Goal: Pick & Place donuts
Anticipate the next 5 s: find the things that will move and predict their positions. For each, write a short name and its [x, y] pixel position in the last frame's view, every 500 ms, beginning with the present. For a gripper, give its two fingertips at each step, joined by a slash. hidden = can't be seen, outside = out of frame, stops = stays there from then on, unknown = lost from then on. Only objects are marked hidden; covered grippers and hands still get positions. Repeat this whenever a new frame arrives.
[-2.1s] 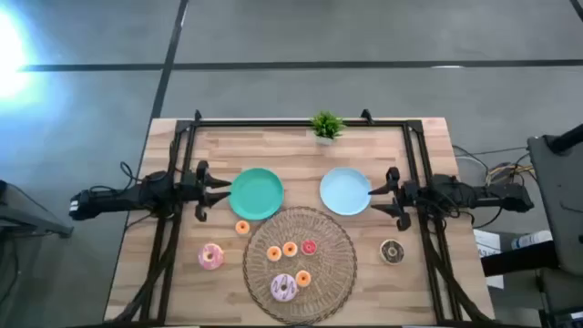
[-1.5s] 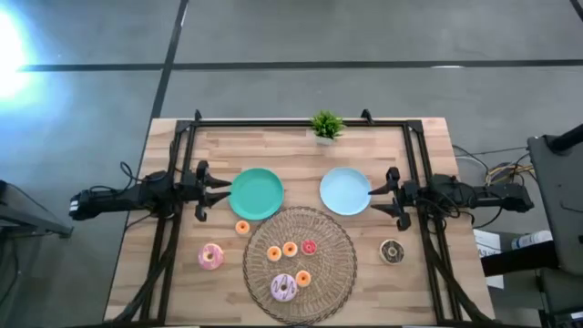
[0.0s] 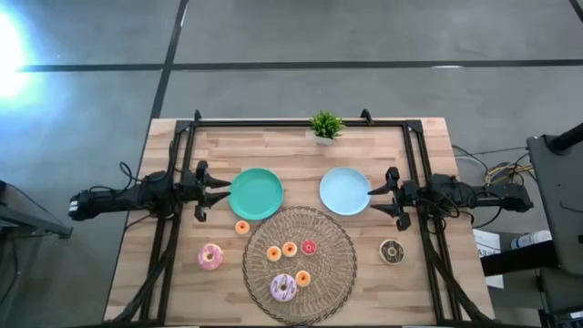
robot's right gripper: [370, 206]/[368, 195] [368, 199]/[368, 188] [372, 203]/[370, 192] [374, 168]/[372, 170] [368, 173]/[365, 175] [371, 230]/[375, 225] [388, 246]/[388, 236] [390, 249]/[387, 236] [391, 250]/[388, 238] [386, 247]/[386, 244] [366, 199]/[366, 199]

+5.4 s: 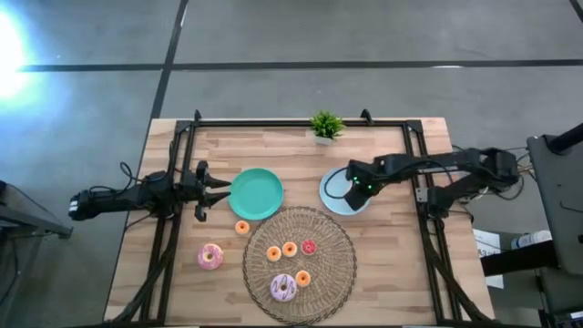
robot's left gripper: [232, 187]/[232, 194] [232, 187]/[232, 194] [232, 187]/[232, 194] [232, 187]/[232, 194] [232, 189]/[231, 189] [231, 180]/[230, 179] [231, 185]/[229, 185] [233, 195]/[232, 196] stops
robot's right gripper: [359, 195]/[359, 195] [358, 198]/[363, 192] [363, 193]/[370, 185] [345, 199]/[350, 188] [333, 224]/[336, 213] [321, 235]/[322, 223] [311, 249]/[309, 235] [291, 278]/[288, 265] [283, 288]/[278, 275] [282, 282]/[280, 277] [302, 221]/[302, 220]

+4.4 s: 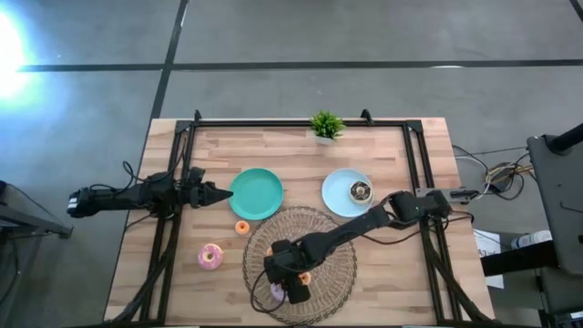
robot's left gripper: [233, 196]/[232, 197] [233, 196]/[232, 197] [233, 194]/[232, 195] [233, 194]/[232, 194] [233, 192]/[232, 193] [221, 199]/[222, 200] [205, 225]/[206, 228] [208, 246]/[209, 250] [207, 246]/[208, 256] [210, 247]/[212, 258] [215, 247]/[215, 248]
robot's right gripper: [282, 285]/[279, 276] [290, 239]/[290, 238] [335, 182]/[335, 182] [342, 179]/[343, 178] [341, 179]/[346, 169] [331, 188]/[333, 175] [330, 189]/[333, 177] [325, 187]/[328, 174] stops

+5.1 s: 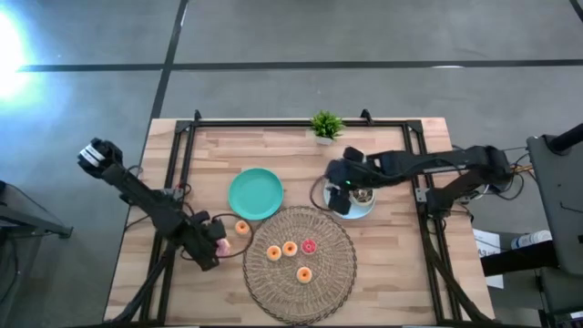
pink donut: [218, 249] [258, 211] [288, 206] [300, 209] [303, 209] hidden [351, 200] stops
robot's left gripper: [219, 245]/[219, 245] [262, 205]/[262, 205] [290, 200]/[290, 200] [302, 200]/[302, 200] [302, 198]/[302, 204] [288, 198]/[290, 208] [288, 199]/[290, 208] [287, 199]/[290, 209] [268, 197]/[270, 206] [234, 231]/[235, 241] [240, 227]/[240, 237]
robot's right gripper: [327, 189]/[331, 176] [308, 207]/[315, 200] [300, 204]/[307, 202] [302, 207]/[310, 204] [309, 208]/[311, 207] [344, 201]/[345, 200] [344, 203]/[345, 203] [352, 204]/[357, 202] [363, 192]/[371, 187] [348, 191]/[355, 183] [338, 196]/[343, 187]

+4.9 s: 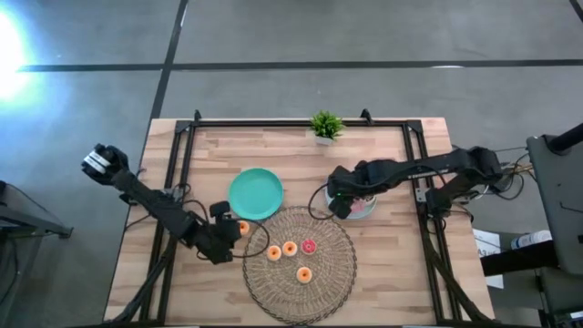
small orange donut: [242, 227] [244, 226] [245, 225] [246, 228] [258, 219] [269, 212] [272, 209] [272, 205] hidden hidden hidden
robot's left gripper: [240, 226]/[241, 236] [240, 226]/[241, 236] [243, 225]/[243, 228] [243, 233]/[243, 233] [254, 231]/[254, 231] [265, 214]/[265, 214] [269, 207]/[269, 207] [270, 204]/[270, 204] [251, 191]/[254, 196] [243, 195]/[246, 201] [239, 191]/[243, 198]
robot's right gripper: [339, 196]/[345, 188] [337, 194]/[343, 185] [337, 194]/[343, 185] [331, 196]/[336, 187] [294, 211]/[292, 199] [281, 216]/[278, 201] [277, 216]/[273, 203] [275, 209]/[274, 204] [274, 196]/[274, 196] [264, 201]/[264, 201] [266, 198]/[269, 192]

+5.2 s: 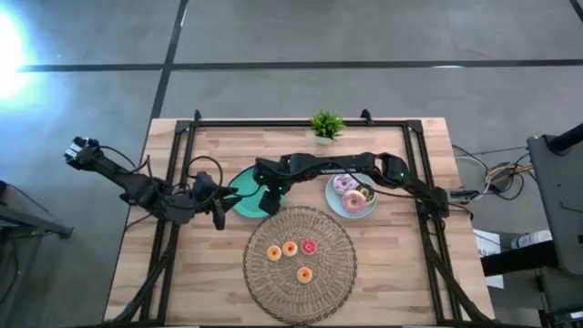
small orange donut: hidden hidden hidden [264, 191] [259, 181] [253, 169] [258, 172] [260, 177] [260, 177] [260, 178] [247, 184]
robot's left gripper: [238, 190]/[241, 196] [233, 193]/[237, 199] [227, 203]/[231, 208] [228, 206]/[232, 211] [225, 191]/[229, 193] [227, 180]/[228, 182] [242, 188]/[246, 196] [251, 177]/[257, 184] [255, 174]/[261, 181] [259, 180]/[259, 180] [245, 183]/[245, 183]
robot's right gripper: [268, 198]/[271, 191] [270, 193]/[273, 186] [266, 200]/[268, 192] [266, 195]/[266, 193] [253, 160]/[253, 159] [257, 163]/[257, 163] [262, 169]/[262, 168] [263, 173]/[263, 173] [263, 174]/[264, 174] [263, 186]/[266, 180] [282, 174]/[291, 162]

